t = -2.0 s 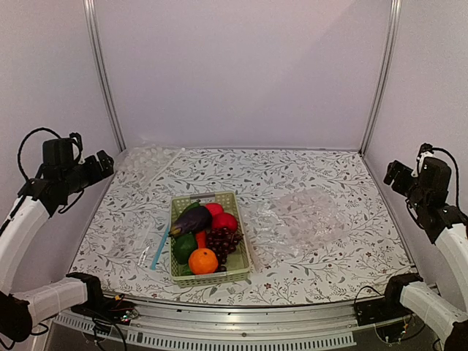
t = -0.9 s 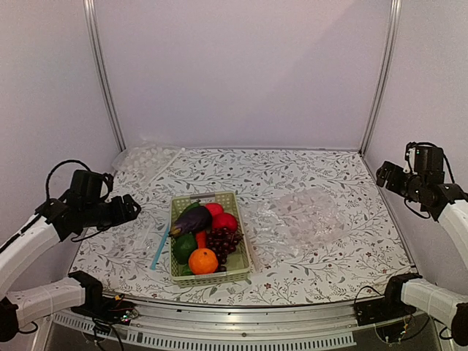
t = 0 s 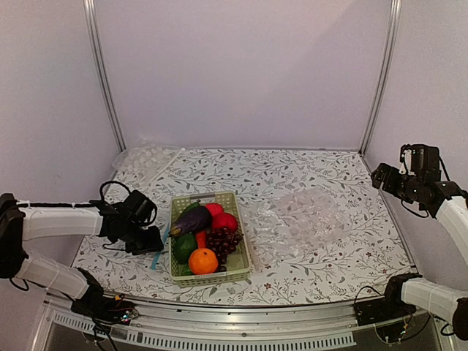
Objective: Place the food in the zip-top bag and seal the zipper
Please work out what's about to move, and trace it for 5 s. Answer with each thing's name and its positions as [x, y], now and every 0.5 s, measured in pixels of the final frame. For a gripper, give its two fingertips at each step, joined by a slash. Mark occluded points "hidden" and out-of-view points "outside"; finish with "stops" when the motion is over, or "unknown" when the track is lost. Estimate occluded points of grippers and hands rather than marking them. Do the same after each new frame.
clear zip-top bag with blue zipper: [137, 240] [137, 240] [135, 238] [133, 235] [123, 218] [156, 198] [191, 187] [225, 195] [233, 201] [236, 204] [238, 204]
robot's left gripper: [150, 250]/[163, 247] [150, 250]/[163, 249] [154, 248]/[159, 248] [150, 246]/[151, 246] [139, 226]/[139, 226] [158, 200]/[158, 200] [198, 191]/[198, 191] [230, 203]/[230, 203] [244, 207]/[244, 207] [247, 210]/[247, 210] [248, 210]/[248, 210]
robot's right gripper: [373, 175]/[397, 186] [373, 175]/[397, 186] [373, 175]/[397, 186] [373, 175]/[397, 186] [367, 170]/[390, 181] [331, 166]/[352, 174] [286, 161]/[306, 167] [266, 161]/[282, 167] [257, 162]/[270, 167] [258, 156]/[269, 160] [259, 160]/[266, 163]

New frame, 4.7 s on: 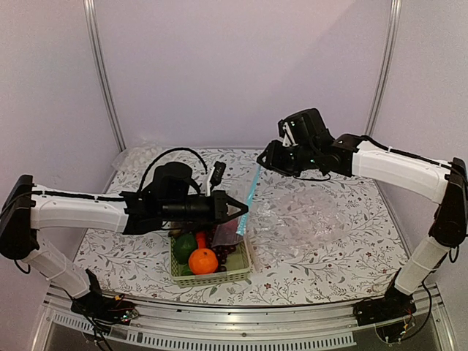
clear zip-top bag with blue zipper: [236, 204] [240, 205] [246, 204] [271, 197] [271, 204] [263, 216] [259, 222] [258, 222] [255, 219] [249, 212] [242, 203]
robot's left gripper: [247, 210]/[248, 210] [248, 210]/[248, 210] [236, 209]/[251, 207] [213, 142]/[229, 146] [234, 165]/[235, 178] [240, 174]/[240, 182] [242, 178]/[242, 181] [242, 181]/[242, 181] [240, 177]/[240, 177] [233, 170]/[233, 170] [223, 159]/[223, 159]
robot's right gripper: [258, 160]/[268, 163] [259, 162]/[264, 163] [260, 162]/[261, 162] [267, 145]/[269, 145] [262, 161]/[263, 161] [248, 180]/[248, 179] [247, 178]/[247, 178] [247, 179]/[248, 178] [247, 178]/[247, 178] [247, 180]/[248, 180] [248, 182]/[249, 182]

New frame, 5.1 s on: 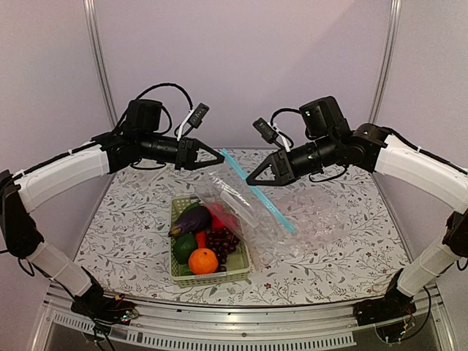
clear zip-top bag with blue zipper: [241, 202] [230, 194] [222, 189] [215, 187] [207, 184] [217, 194] [224, 201] stops
robot's left gripper: [222, 158]/[222, 158] [211, 150]/[211, 150] [201, 146]/[201, 146] [194, 144]/[194, 144] [190, 141]/[190, 141] [207, 157]/[207, 157] [209, 164]/[209, 164] stops
robot's right gripper: [248, 183]/[249, 182] [250, 186]/[251, 186] [254, 190]/[255, 189] [258, 189]/[259, 188] [259, 193]/[263, 192] [257, 183]/[271, 178] [255, 178]/[269, 169] [251, 182]/[266, 174] [252, 180]/[268, 173] [250, 186]/[265, 178] [249, 189]/[262, 182]

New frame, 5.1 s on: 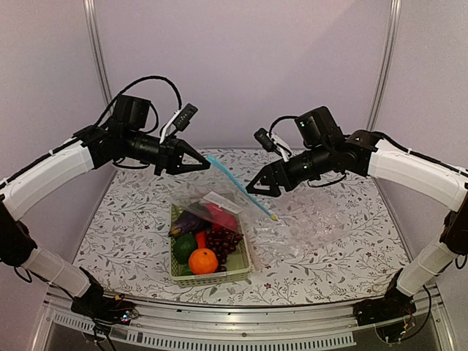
robot's right gripper: [249, 190]/[262, 182] [249, 185]/[261, 178] [250, 184]/[264, 177] [251, 178]/[265, 170] [249, 182]/[263, 174] [249, 184]/[262, 176] [249, 186]/[261, 179] [248, 190]/[258, 184] [243, 190]/[254, 183] [252, 178]/[262, 171] [250, 186]/[259, 180]

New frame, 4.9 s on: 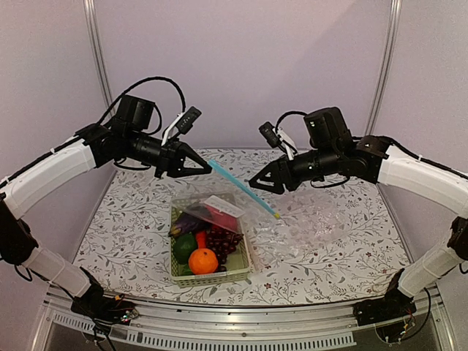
robot's right gripper: [250, 184]/[260, 178] [249, 188]/[259, 182] [249, 190]/[258, 184] [249, 189]/[258, 182] [249, 188]/[258, 182] [250, 189]/[259, 183] [249, 190]/[258, 184] [249, 191]/[257, 185] [249, 192]/[256, 187] [248, 189]/[254, 185] [254, 188]/[260, 183]

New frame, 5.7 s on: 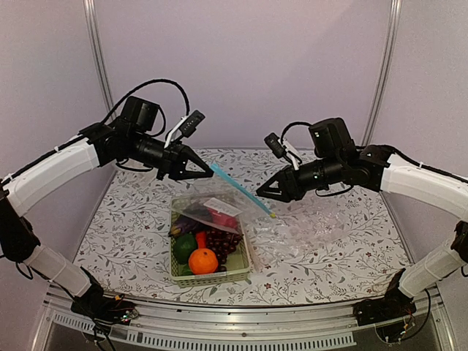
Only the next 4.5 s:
robot's left gripper: [212, 174]/[212, 174] [212, 174]/[212, 174] [212, 174]/[212, 174] [212, 175]/[212, 175] [219, 185]/[219, 185] [227, 191]/[227, 191] [225, 189]/[225, 189] [225, 189]/[225, 189] [227, 184]/[227, 184] [235, 181]/[235, 182]
robot's right gripper: [259, 193]/[264, 188] [255, 199]/[261, 195] [255, 198]/[260, 194] [251, 193]/[257, 188] [251, 204]/[257, 199] [245, 211]/[249, 207] [256, 205]/[263, 197] [252, 214]/[258, 208] [248, 208]/[252, 204] [254, 200]/[254, 200]

